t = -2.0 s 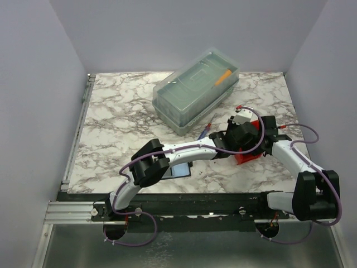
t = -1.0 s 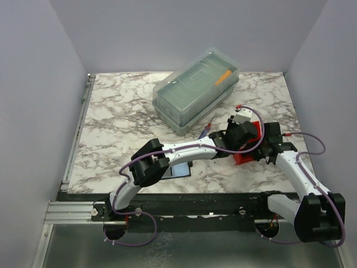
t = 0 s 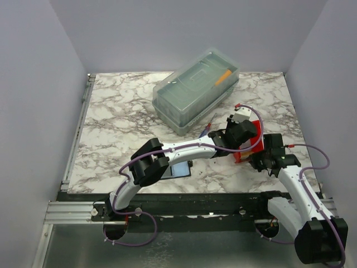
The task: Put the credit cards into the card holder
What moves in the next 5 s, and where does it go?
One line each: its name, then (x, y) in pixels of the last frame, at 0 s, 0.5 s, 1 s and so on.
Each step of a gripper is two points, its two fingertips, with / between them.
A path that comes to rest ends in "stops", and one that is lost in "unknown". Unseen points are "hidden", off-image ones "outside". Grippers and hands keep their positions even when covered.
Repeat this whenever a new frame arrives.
red plastic bin: (248, 142) (248, 141) (246, 139) (246, 139) (245, 139) (245, 139) (245, 140) (245, 140) (244, 143) (245, 149) (245, 150)
black card: hidden hidden hidden (254, 159) (258, 167) stops
gold card: (246, 155) (246, 153) (246, 151) (246, 151) (246, 151) (246, 151) (246, 152) (245, 148) (245, 142) (244, 138) (247, 136)
robot's left gripper: (233, 126)/(237, 127) (233, 126)/(238, 127) (230, 124)/(234, 125) (231, 126)/(235, 127) (229, 125)/(233, 125) (229, 125)/(233, 125) (229, 126)/(233, 126) (230, 126)/(233, 126) (229, 128)/(232, 127) (227, 134)/(236, 133) (232, 135)/(243, 134)
robot's right gripper: (250, 159)/(250, 161) (251, 158)/(251, 158) (253, 152)/(253, 152) (256, 141)/(256, 141) (253, 144)/(257, 151) (248, 148)/(253, 156) (249, 154)/(250, 157) (250, 150)/(250, 150) (250, 140)/(250, 140) (249, 135)/(249, 135) (251, 133)/(251, 133)

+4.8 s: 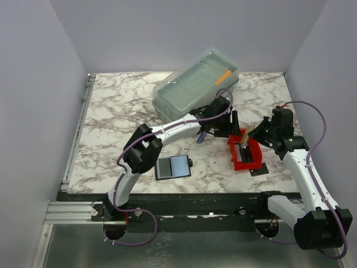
gold card: (247, 135) (247, 138) (247, 141) (247, 143) (247, 143) hidden hidden hidden hidden hidden hidden
robot's left gripper: (228, 136)/(240, 134) (233, 134)/(240, 134) (228, 145)/(238, 154) (237, 138)/(246, 150) (240, 141)/(246, 151) (244, 146)/(244, 146) stops
robot's right gripper: (250, 134)/(250, 134) (252, 136)/(252, 136) (251, 142)/(251, 142) (251, 142)/(251, 142) (249, 142)/(249, 142) (252, 140)/(254, 144) (252, 140)/(256, 147) (253, 134)/(259, 143) (254, 136)/(258, 141) (255, 138)/(256, 139) (254, 140)/(255, 142)

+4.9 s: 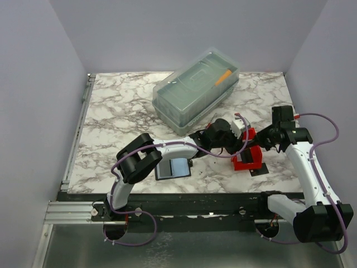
black card: (248, 143) (247, 143) (247, 143) (246, 142) (245, 140) (244, 138) (243, 136) (244, 135) stops
robot's left gripper: (244, 145)/(244, 145) (243, 144)/(243, 144) (242, 144)/(242, 145) (240, 142)/(240, 142) (241, 141)/(241, 141) (240, 134)/(240, 134) (238, 139)/(238, 139) (239, 137)/(239, 137) stops
robot's right gripper: (255, 140)/(255, 141) (254, 140)/(256, 144) (256, 140)/(260, 149) (259, 147)/(261, 151) (252, 134)/(263, 147) (249, 129)/(255, 137) (251, 130)/(256, 138) (250, 132)/(256, 141) (252, 129)/(258, 137) (250, 129)/(256, 135) (251, 128)/(255, 134)

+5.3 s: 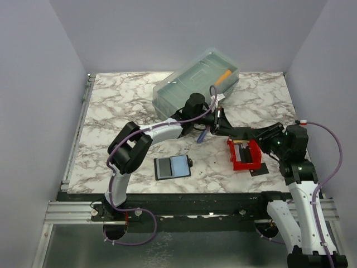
black card: (242, 133) (242, 129) (242, 129) (242, 128) (243, 129) (245, 131) (247, 133) (247, 139) (248, 144) (253, 143) (243, 134)
gold card: (241, 141) (241, 136) (240, 135) (239, 135) (240, 137) (240, 139) (241, 141) (241, 146) (239, 150) (236, 148) (237, 147)
robot's left gripper: (237, 134)/(237, 134) (237, 131)/(237, 130) (237, 130)/(237, 130) (236, 129)/(236, 129) (236, 125)/(236, 125) (239, 130)/(239, 130) (241, 131)/(241, 131) (240, 140)/(240, 139) (236, 143)/(240, 140) (230, 139)/(242, 133) (227, 134)/(240, 132)
robot's right gripper: (250, 130)/(253, 136) (252, 129)/(254, 133) (253, 126)/(254, 129) (252, 125)/(253, 128) (252, 125)/(252, 128) (251, 128)/(251, 130) (247, 133)/(247, 133) (247, 143)/(247, 143) (247, 148)/(247, 148) (253, 145)/(253, 145) (247, 134)/(247, 134)

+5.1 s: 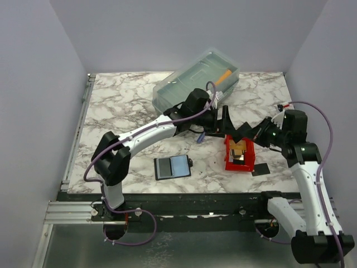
black card: (242, 132) (215, 144) (187, 160) (183, 156) (176, 155) (163, 164) (165, 164) (167, 164) (169, 165) (171, 164) (172, 164)
gold card: (238, 146) (238, 147) hidden hidden hidden (238, 154) stops
robot's left gripper: (224, 135)/(236, 134) (165, 152)/(176, 149) (171, 159)/(177, 154) (179, 158)/(180, 157) (172, 150)/(172, 150) (162, 161)/(162, 161) (165, 162)/(165, 162) (167, 162)/(167, 162) (169, 163)/(169, 163) (171, 164)/(171, 164) (171, 165)/(171, 165)
robot's right gripper: (243, 134)/(243, 134) (206, 150)/(206, 150) (190, 160)/(190, 160) (187, 159)/(187, 159) (184, 155)/(192, 156) (186, 158)/(195, 159) (198, 158)/(198, 158) (199, 160)/(199, 160) (199, 160)/(199, 160) (200, 160)/(200, 160) (203, 155)/(203, 155)

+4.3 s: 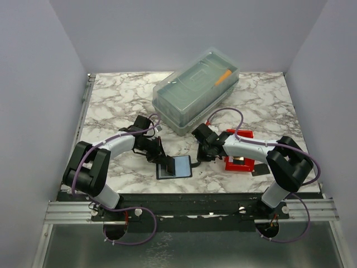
black card: (170, 165) (172, 164) (173, 163) (175, 163) stops
gold card: (238, 154) (238, 154) (238, 154) (238, 154) (238, 154) (238, 154) hidden hidden hidden hidden (239, 146)
robot's left gripper: (170, 163)/(170, 163) (171, 165)/(171, 165) (172, 164)/(172, 164) (174, 162)/(174, 162) (176, 162)/(176, 162) (176, 162)/(176, 162) (175, 163)/(176, 162) (175, 163)/(175, 163) (175, 163)/(175, 163) stops
robot's right gripper: (199, 160)/(199, 160) (202, 157)/(202, 157) (203, 154)/(203, 154) (203, 154)/(203, 154) (199, 152)/(204, 153) (189, 156)/(201, 157) (191, 163)/(196, 164) (192, 167)/(193, 167) (192, 167)/(192, 167) (191, 167)/(195, 167) (196, 171)/(196, 171)

